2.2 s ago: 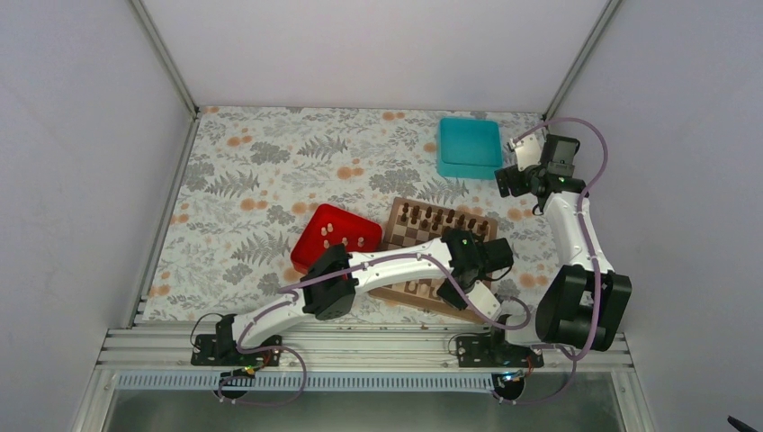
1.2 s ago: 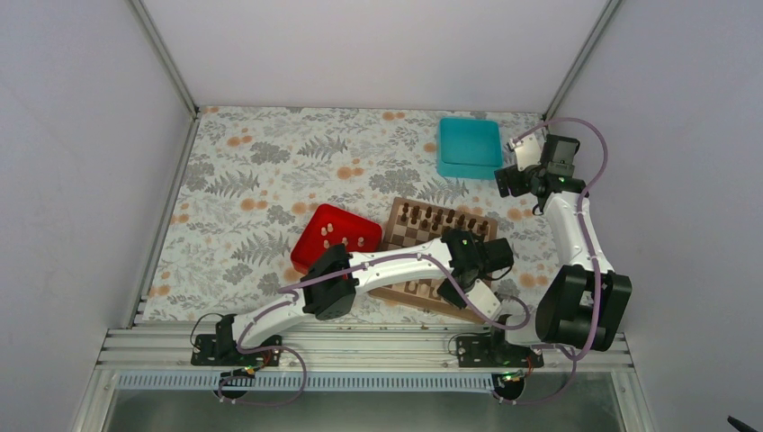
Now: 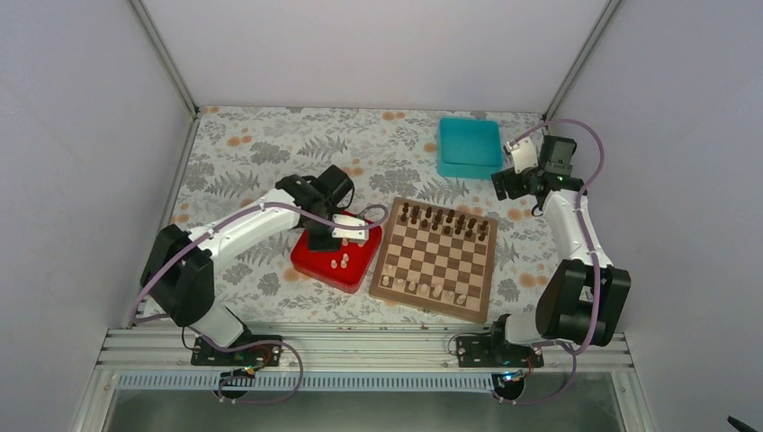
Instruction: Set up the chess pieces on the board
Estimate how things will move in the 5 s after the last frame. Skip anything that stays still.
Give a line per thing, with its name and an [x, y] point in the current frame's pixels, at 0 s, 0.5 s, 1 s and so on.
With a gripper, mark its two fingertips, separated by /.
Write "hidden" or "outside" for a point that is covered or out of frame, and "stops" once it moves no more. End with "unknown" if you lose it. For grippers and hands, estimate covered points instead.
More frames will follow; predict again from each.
robot's left gripper: [335, 235]/[335, 250] [338, 232]/[339, 246] [350, 219]/[350, 233] [359, 231]/[359, 244] [362, 237]/[362, 249] [365, 241]/[364, 243] [369, 229]/[369, 231] [447, 239]/[446, 242] [472, 290]/[471, 293] [483, 303]/[481, 306] [482, 305]/[480, 307]

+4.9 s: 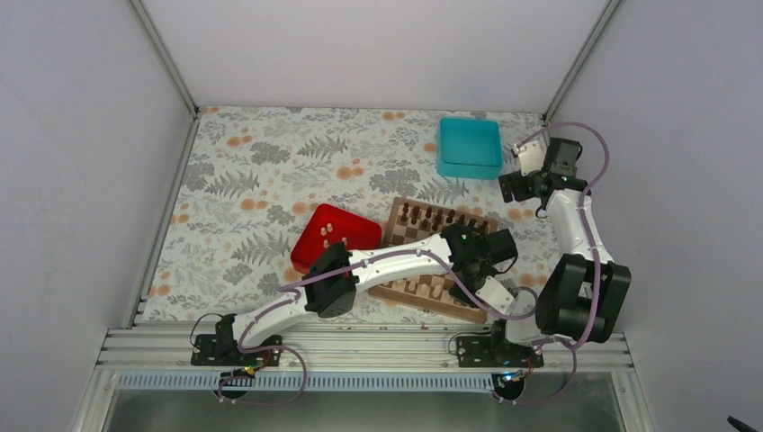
robot's left gripper: [482, 305]/[480, 307] [482, 304]/[481, 306] [467, 298]/[466, 301] [478, 293]/[476, 296] [476, 300]/[474, 303] [478, 303]/[477, 305] [476, 305]/[474, 307] [476, 304]/[473, 308] [479, 301]/[475, 307] [478, 295]/[471, 304] [462, 294]/[455, 303]

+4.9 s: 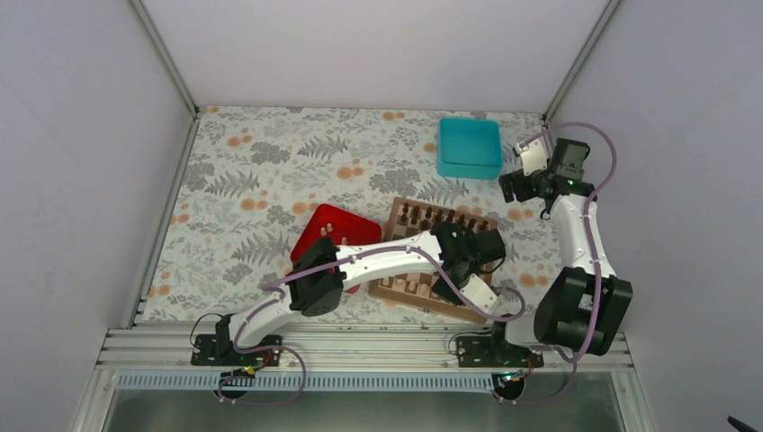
robot's left gripper: [464, 294]/[457, 303] [463, 287]/[457, 296] [472, 283]/[465, 292] [432, 210]/[426, 229] [333, 124]/[342, 161] [289, 108]/[309, 140] stops
robot's right gripper: [501, 181]/[536, 169] [500, 183]/[535, 171] [500, 184]/[534, 171] [505, 205]/[533, 181] [486, 253]/[491, 224] [458, 288]/[454, 268] [456, 289]/[455, 283] [452, 286]/[452, 283] [450, 284]/[450, 284] [452, 288]/[452, 288] [456, 293]/[456, 292]

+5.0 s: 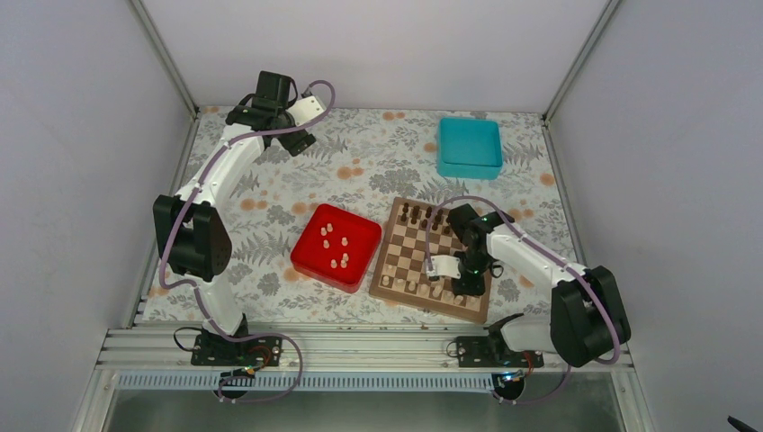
robot's right gripper: [456, 293]/[456, 293] [460, 293]/[460, 287] [463, 297]/[464, 282] [461, 304]/[462, 286] [461, 302]/[462, 286] [460, 302]/[461, 287] [460, 298]/[461, 288] [461, 299]/[463, 289] [463, 298]/[464, 292] [464, 299]/[465, 294] [461, 294]/[463, 272]

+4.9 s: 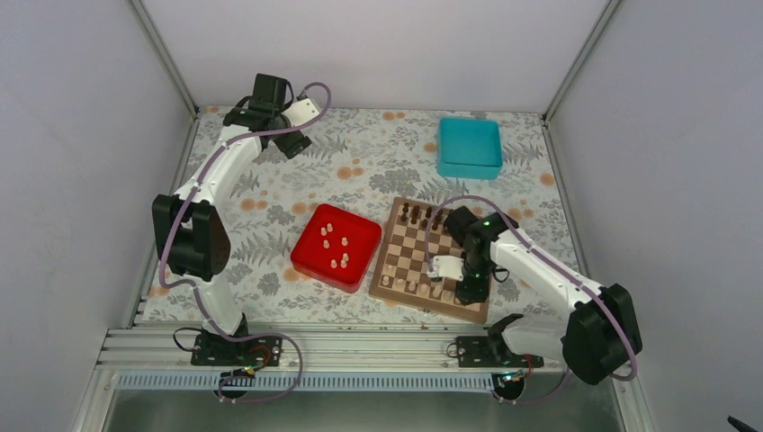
robot's left gripper: [281, 112]/[303, 142] [283, 127]/[302, 159] [263, 128]/[287, 157] [242, 120]/[272, 145] [238, 118]/[270, 142] [235, 117]/[267, 141] [234, 119]/[266, 142] [232, 119]/[265, 142] [229, 122]/[262, 144] stops
robot's right gripper: [465, 303]/[466, 286] [435, 257]/[437, 231] [351, 224]/[350, 210] [344, 239]/[342, 224] [343, 240]/[342, 226] [343, 244]/[342, 230] [344, 246]/[343, 235] [345, 244]/[344, 242] [380, 247]/[380, 244] [407, 268]/[407, 266] [402, 272]/[402, 270]

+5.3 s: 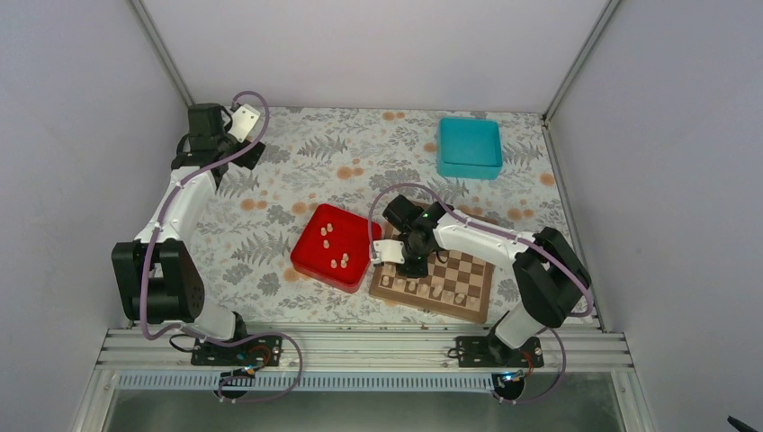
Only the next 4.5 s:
robot's right gripper: [401, 273]/[401, 271] [400, 272]/[400, 269] [401, 273]/[401, 268] [398, 271]/[398, 260] [353, 237]/[352, 223] [349, 259]/[347, 248] [350, 259]/[348, 249] [346, 261]/[344, 252] [344, 257]/[343, 254] [354, 240]/[354, 237]

